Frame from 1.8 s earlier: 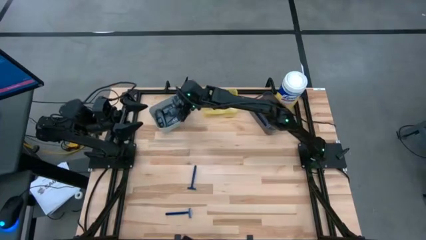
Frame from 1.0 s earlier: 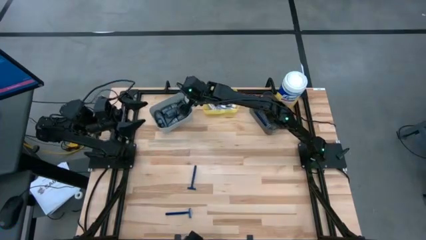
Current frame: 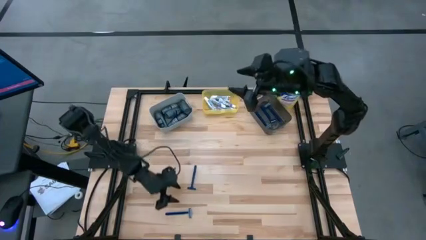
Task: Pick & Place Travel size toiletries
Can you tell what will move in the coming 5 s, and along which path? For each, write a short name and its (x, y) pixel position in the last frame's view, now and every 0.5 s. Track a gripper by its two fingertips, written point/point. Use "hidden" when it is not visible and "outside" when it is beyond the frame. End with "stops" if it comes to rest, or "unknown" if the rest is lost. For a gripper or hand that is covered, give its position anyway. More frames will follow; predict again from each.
blue disposable razor: (179, 213) (179, 213) (179, 212) (182, 205) (189, 189) (189, 163) (187, 135) (187, 112) (195, 111) (194, 111) (199, 104)
robot's left gripper: (180, 189)/(179, 202) (184, 203)/(184, 217) (186, 203)/(187, 214) (187, 204)/(187, 205) (195, 192)/(195, 193) (198, 158)/(198, 158) (179, 111)/(179, 111) (186, 108)/(186, 108) (193, 107)/(193, 107) stops
robot's right gripper: (229, 88)/(237, 73) (229, 97)/(235, 79) (231, 100)/(237, 82) (233, 105)/(239, 87) (238, 115)/(242, 96) (236, 121)/(240, 102) (208, 125)/(211, 108) (196, 120)/(199, 104) (196, 121)/(198, 105) (196, 118)/(197, 110) (192, 117)/(192, 116)

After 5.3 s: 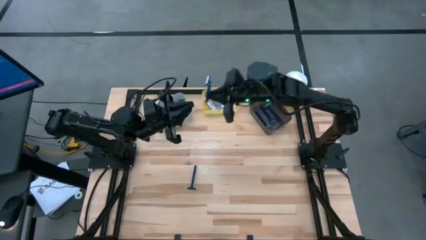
blue disposable razor: (208, 89) (243, 104) (271, 117) stops
blue disposable razor: (193, 178) (193, 178) (193, 178) (193, 178) (193, 178) (192, 178) (190, 175) (190, 146) (190, 120) (202, 113) (211, 114)
robot's left gripper: (192, 103)/(192, 104) (189, 108)/(192, 115) (189, 117)/(192, 123) (191, 139)/(194, 146) (192, 166)/(197, 172) (188, 173)/(193, 178) (185, 172)/(185, 173) (191, 150)/(192, 150) (189, 114)/(189, 114) (202, 109)/(202, 109) (216, 112)/(216, 113)
robot's right gripper: (205, 96)/(205, 96) (265, 82)/(265, 82) (273, 112)/(274, 111) (271, 116)/(276, 112) (267, 119)/(275, 111) (267, 118)/(275, 111) (266, 119)/(274, 111) (239, 117)/(246, 109) (212, 104)/(215, 92) (210, 106)/(212, 94) (208, 112)/(210, 100)

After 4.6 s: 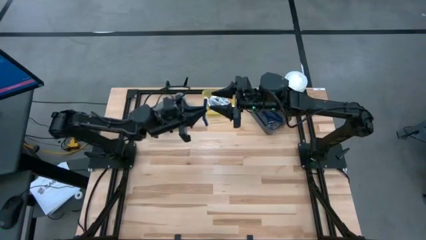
blue disposable razor: (205, 112) (213, 115) (216, 112) (225, 110) (245, 112) (265, 114) (273, 115) stops
robot's left gripper: (205, 109)/(205, 109) (216, 112)/(216, 113) (216, 112)/(216, 113) (214, 108)/(217, 117) (195, 102)/(199, 110) (189, 102)/(191, 108) (154, 101)/(154, 101) (152, 118)/(152, 118) (155, 124)/(155, 124) (153, 125)/(153, 125) (166, 134)/(166, 134)
robot's right gripper: (210, 107)/(211, 95) (208, 113)/(209, 101) (209, 107)/(209, 106) (220, 92)/(220, 91) (260, 100)/(261, 99) (266, 108)/(269, 106) (268, 88)/(274, 83) (288, 105)/(288, 105) (271, 124)/(271, 124) (287, 120)/(287, 120) (270, 129)/(270, 129)

